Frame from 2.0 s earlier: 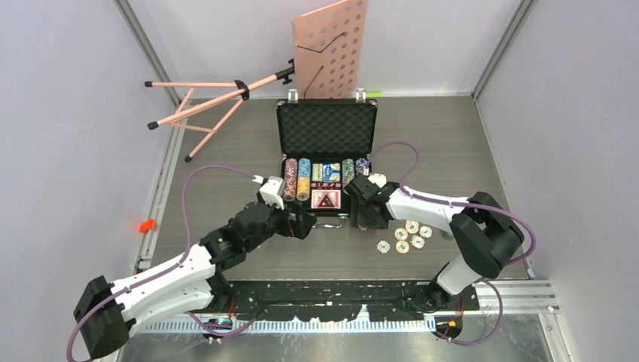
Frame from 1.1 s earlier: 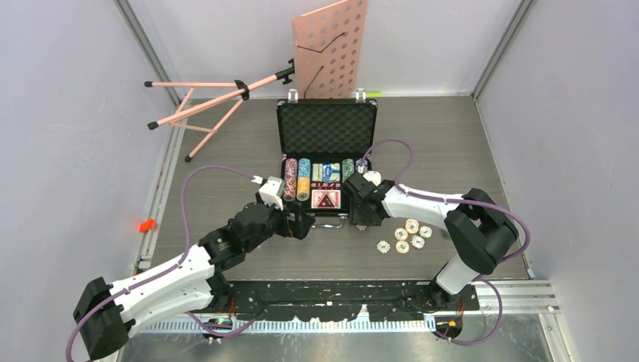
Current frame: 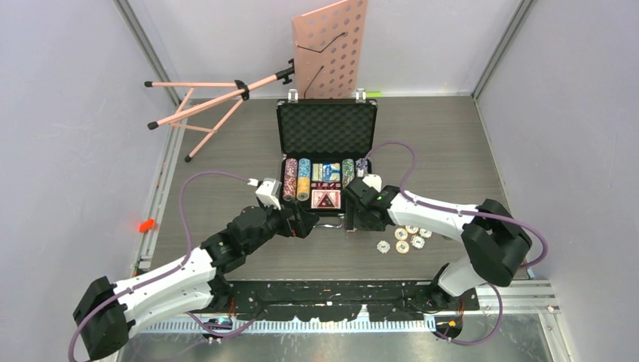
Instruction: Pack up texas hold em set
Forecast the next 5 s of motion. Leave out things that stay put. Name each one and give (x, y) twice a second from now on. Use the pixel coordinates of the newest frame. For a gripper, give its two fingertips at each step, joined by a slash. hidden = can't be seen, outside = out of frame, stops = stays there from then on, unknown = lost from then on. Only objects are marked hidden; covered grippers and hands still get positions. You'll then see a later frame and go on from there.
white poker chip with dark markings: (350, 227) hidden (351, 230) hidden hidden (352, 231) (350, 231) (351, 224) (353, 212) hidden hidden
robot's left gripper: (294, 210)/(317, 215) (286, 212)/(310, 217) (284, 212)/(309, 218) (283, 213)/(307, 219) (284, 216)/(308, 222) (283, 216)/(308, 223) (282, 217)/(307, 223) (290, 217)/(313, 223) (316, 215)/(333, 219) (331, 204)/(346, 207) (298, 197)/(318, 198)
robot's right gripper: (351, 227)/(370, 227) (344, 228)/(365, 227) (345, 228)/(359, 226) (347, 231)/(358, 231) (350, 238)/(372, 237) (343, 230)/(362, 229) (345, 230)/(357, 229) (347, 221)/(359, 221) (349, 206)/(359, 211) (346, 197)/(354, 202) (350, 197)/(360, 202)

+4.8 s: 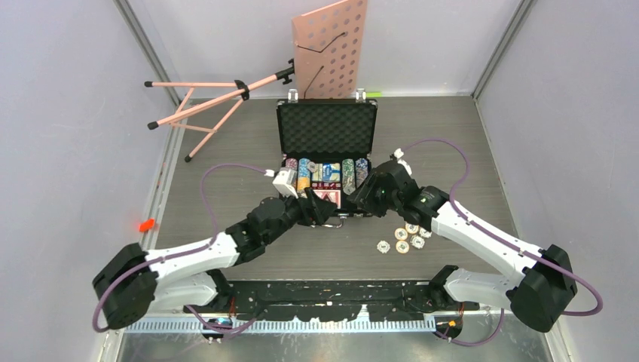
robot's left gripper: (317, 200)/(335, 202) (290, 195)/(310, 198) (303, 179)/(318, 180) (308, 179)/(320, 169) (317, 176)/(326, 165) (311, 182)/(318, 171) (311, 178)/(316, 169) (311, 170)/(315, 164) (313, 168)/(313, 167) (315, 167)/(319, 163) (306, 166)/(321, 154)
robot's right gripper: (350, 197)/(359, 204) (348, 197)/(359, 201) (351, 190)/(362, 193) (360, 184)/(370, 187) (370, 184)/(379, 187) (381, 182)/(389, 186) (381, 186)/(389, 190) stops

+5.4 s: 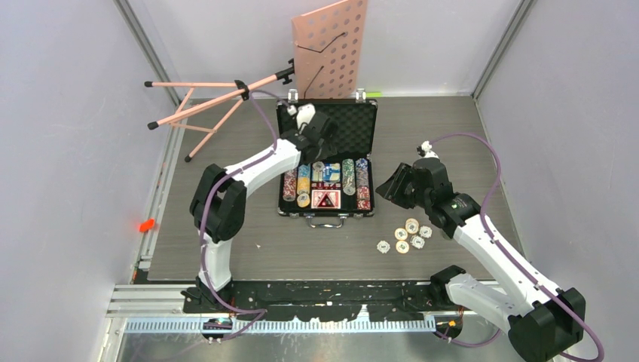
white poker chip with dark markings: (318, 167) (318, 167) (318, 167) (318, 167) (318, 167) (318, 167) (318, 167) (318, 167) hidden hidden (346, 200)
robot's left gripper: (309, 156)/(328, 150) (309, 165)/(328, 166) (313, 165)/(330, 166) (313, 160)/(328, 160) (314, 161)/(328, 161) (312, 163)/(326, 163) (313, 164)/(325, 164) (313, 163)/(323, 164) (319, 157)/(330, 157) (326, 181)/(335, 185) (343, 194)/(347, 202)
robot's right gripper: (378, 190)/(385, 193) (379, 191)/(386, 195) (379, 192)/(387, 196) (379, 192)/(386, 196) (379, 194)/(386, 197) (378, 194)/(385, 198) (378, 194)/(385, 198) (378, 194)/(385, 198) (379, 188)/(386, 191) (366, 193)/(372, 195) (358, 200)/(363, 202)

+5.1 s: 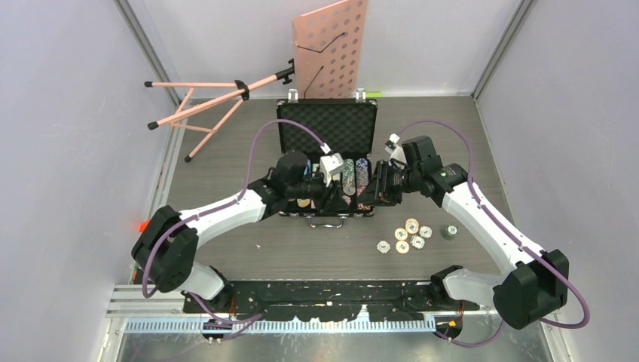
white poker chip with dark markings: (346, 200) (350, 202) (350, 203) (351, 203) (356, 203) (363, 203) (358, 207) (364, 210) (363, 208) hidden hidden
robot's left gripper: (345, 196)/(349, 205) (350, 198)/(353, 208) (352, 200)/(354, 210) (353, 200)/(355, 211) (352, 193)/(357, 216) (330, 188)/(344, 214) (299, 200)/(320, 221) (288, 199)/(311, 217) stops
robot's right gripper: (358, 200)/(363, 202) (358, 201)/(362, 203) (355, 202)/(359, 204) (354, 203)/(359, 205) (356, 204)/(356, 204) (368, 199)/(368, 199) (359, 206)/(359, 206) (366, 210)/(366, 210) (367, 202)/(367, 202) (364, 202)/(364, 202) (367, 204)/(374, 189)

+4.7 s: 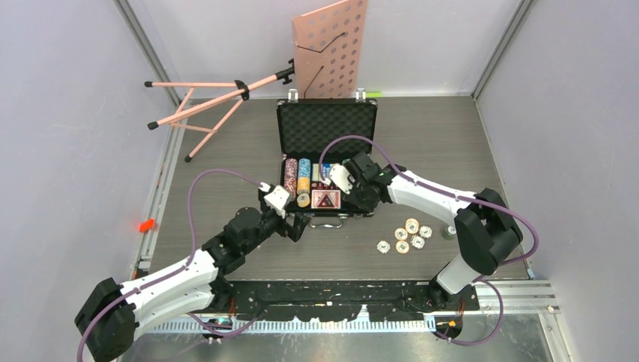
robot's right gripper: (365, 204)/(368, 197) (368, 199)/(380, 178) (368, 193)/(392, 174) (394, 203)/(424, 211) (412, 217)/(432, 233) (421, 220)/(435, 237) (421, 224)/(433, 240) (419, 223)/(430, 238) (423, 225)/(436, 244) (424, 224)/(437, 244) (423, 224)/(433, 240)

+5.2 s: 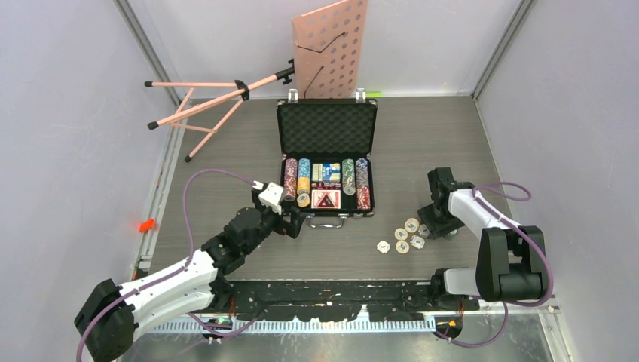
white and grey poker chip: (424, 231) (425, 231) (425, 230) (425, 234) (424, 232) (424, 230) (424, 230) (423, 230) (423, 228) (420, 224) (409, 217)
robot's left gripper: (280, 199)/(306, 213) (280, 199)/(305, 213) (282, 201)/(307, 215) (282, 201)/(307, 215) (282, 201)/(307, 215) (283, 201)/(307, 215) (283, 201)/(308, 216) (283, 201)/(308, 216) (283, 201)/(308, 216) (284, 202)/(309, 217) (321, 204)/(339, 214)
robot's right gripper: (423, 225)/(430, 237) (426, 226)/(433, 237) (428, 221)/(435, 232) (424, 227)/(433, 241) (423, 224)/(435, 241) (424, 215)/(437, 237) (420, 216)/(434, 241) (420, 220)/(431, 240) (422, 223)/(428, 234) (426, 217)/(433, 228) (404, 211)/(413, 221)

